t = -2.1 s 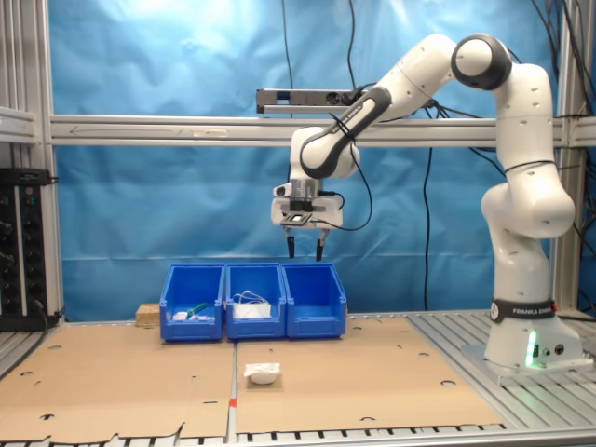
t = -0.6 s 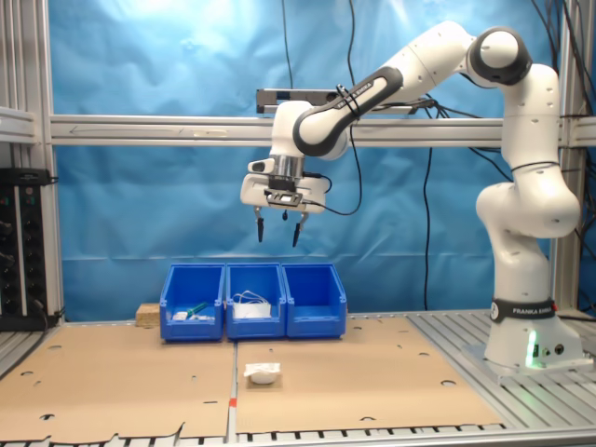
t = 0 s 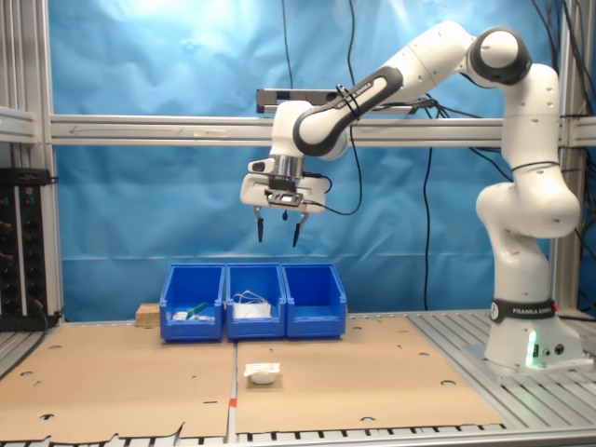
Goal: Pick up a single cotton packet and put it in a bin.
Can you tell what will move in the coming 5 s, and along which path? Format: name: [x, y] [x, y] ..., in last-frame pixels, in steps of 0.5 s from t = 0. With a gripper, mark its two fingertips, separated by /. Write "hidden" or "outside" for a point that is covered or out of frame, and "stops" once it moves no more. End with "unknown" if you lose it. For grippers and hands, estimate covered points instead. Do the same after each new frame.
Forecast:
gripper: [261, 242]/[293, 247] [261, 242]/[293, 247] [260, 241]/[293, 246] [257, 232]/[293, 236] [270, 240]/[309, 241] [287, 261]/[326, 258] [288, 269]/[326, 267] [281, 282]/[320, 278] [267, 296]/[306, 291] [254, 308]/[293, 303] [253, 328]/[292, 322]

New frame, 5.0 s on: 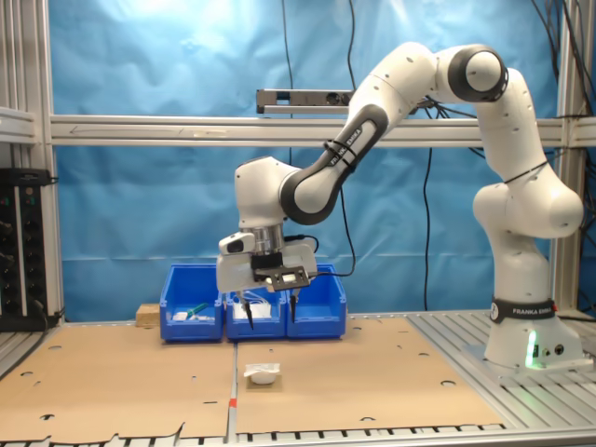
gripper: [253, 328]/[292, 322] [251, 345]/[290, 339] [249, 352]/[287, 347] [246, 359]/[284, 354] [245, 366]/[283, 362] [246, 372]/[283, 368] [246, 380]/[284, 375] [242, 380]/[280, 375] stops

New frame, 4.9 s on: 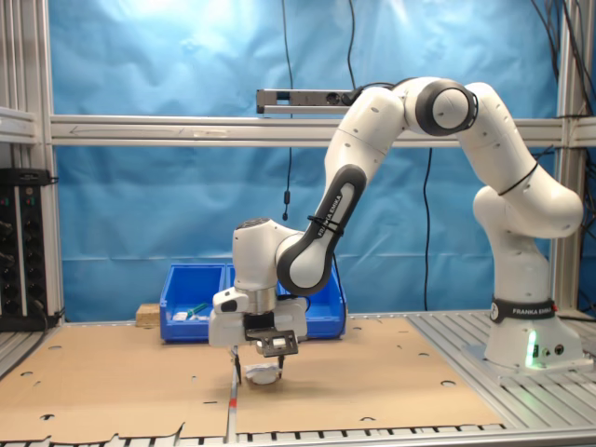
white cotton packet: [263, 373] [263, 373] [263, 373] [263, 373] [262, 373] [260, 372] [260, 372] [258, 362] [253, 322] [259, 282] [266, 259]
gripper: [241, 380]/[279, 375] [241, 380]/[279, 375] [241, 380]/[279, 375] [241, 380]/[279, 375] [241, 380]/[279, 376] [256, 378]/[263, 377] [256, 378]/[263, 377] [254, 374]/[261, 373] [248, 330]/[255, 330] [254, 283]/[261, 284] [262, 264]/[268, 265]

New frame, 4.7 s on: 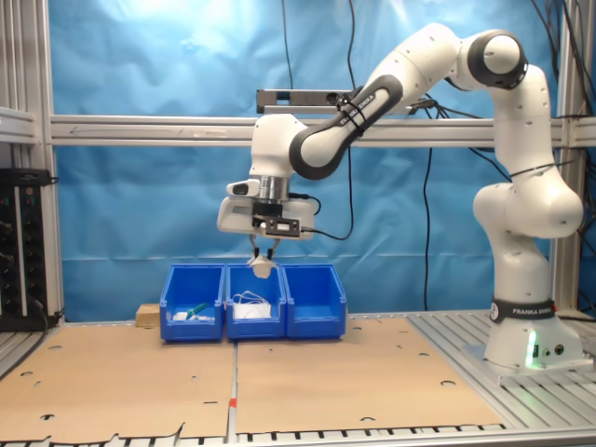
white cotton packet: [262, 266] [269, 255] [284, 250] [301, 247] [309, 249] [311, 252] [310, 252] [307, 251] [307, 252] [304, 267] [307, 307]
gripper: [258, 274]/[265, 274] [265, 261]/[272, 261] [280, 249]/[286, 250] [300, 250]/[306, 250] [308, 253]/[313, 253] [308, 257]/[313, 257] [306, 257]/[312, 257] [305, 256]/[310, 256] [304, 256]/[310, 256] [301, 256]/[313, 256] [293, 255]/[321, 257]

